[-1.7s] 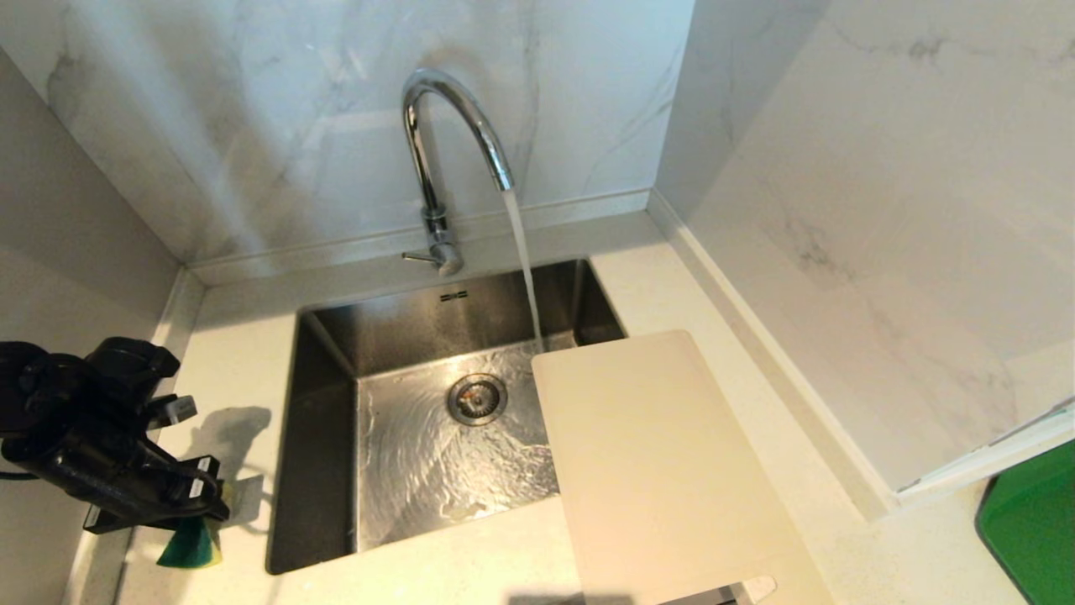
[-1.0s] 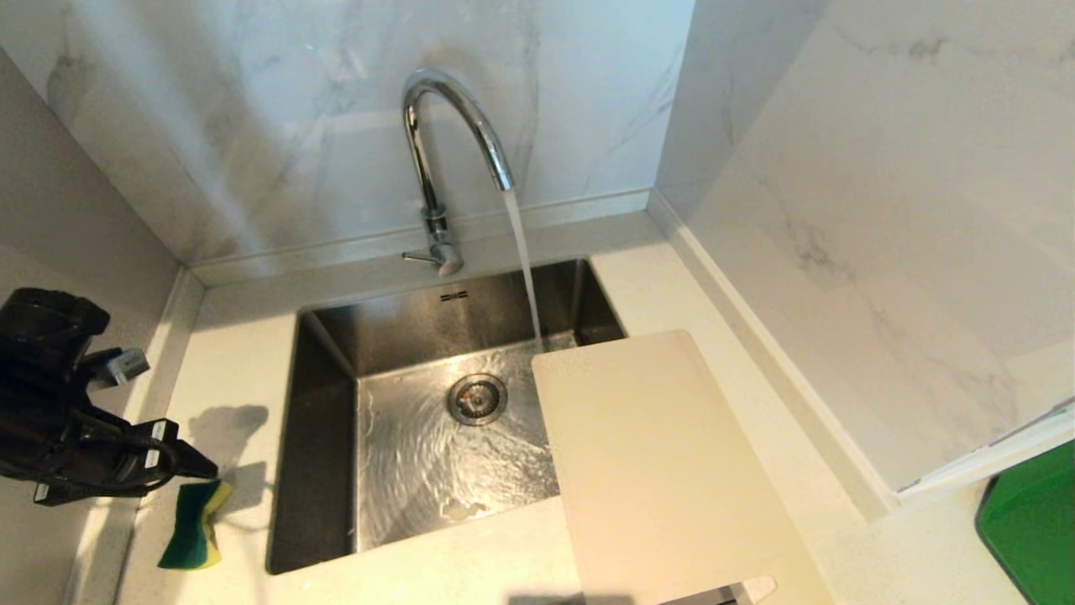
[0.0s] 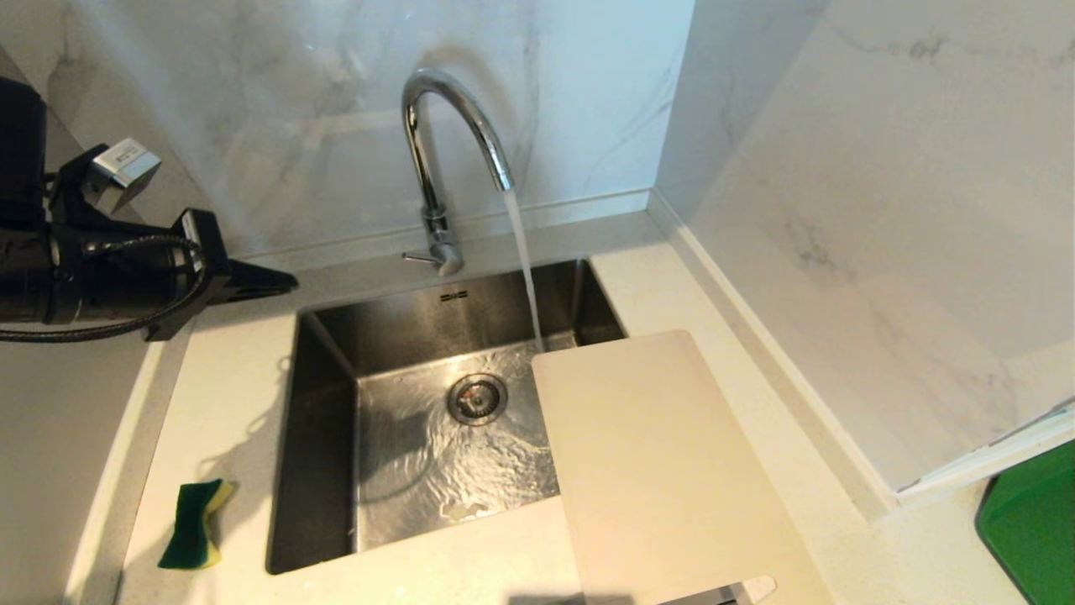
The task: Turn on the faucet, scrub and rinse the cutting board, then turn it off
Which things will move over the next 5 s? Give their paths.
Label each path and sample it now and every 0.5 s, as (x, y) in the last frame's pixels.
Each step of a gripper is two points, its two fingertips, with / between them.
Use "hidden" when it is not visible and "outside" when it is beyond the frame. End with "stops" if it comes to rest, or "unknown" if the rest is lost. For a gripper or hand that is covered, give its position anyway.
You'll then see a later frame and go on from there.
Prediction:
robot's left gripper: (286, 291)/(288, 290) (359, 200)/(359, 199) (405, 191)/(406, 191) (442, 225)/(443, 224) (447, 247)/(447, 247) (443, 251)/(443, 250) (436, 250)/(437, 250) (427, 245)/(428, 245) (417, 241)/(418, 241) stops

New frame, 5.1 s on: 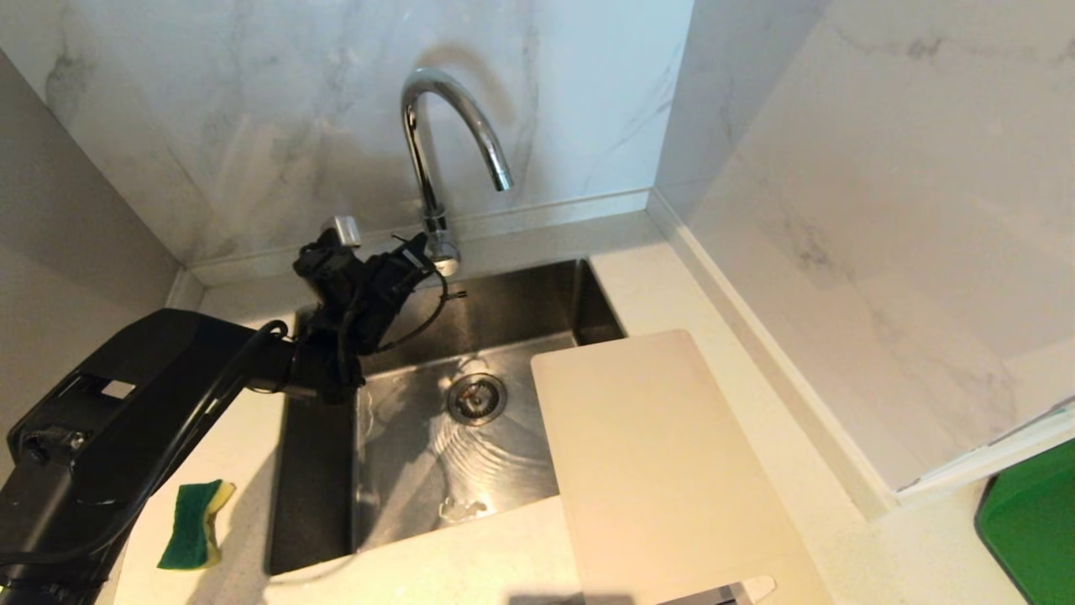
robot's left gripper: (420, 238)/(421, 238) (423, 204)/(424, 203) (397, 157)/(398, 156) (335, 182)/(336, 181) (211, 187)/(213, 187) (130, 166)/(132, 166) (81, 232)/(83, 232) outside outside outside outside

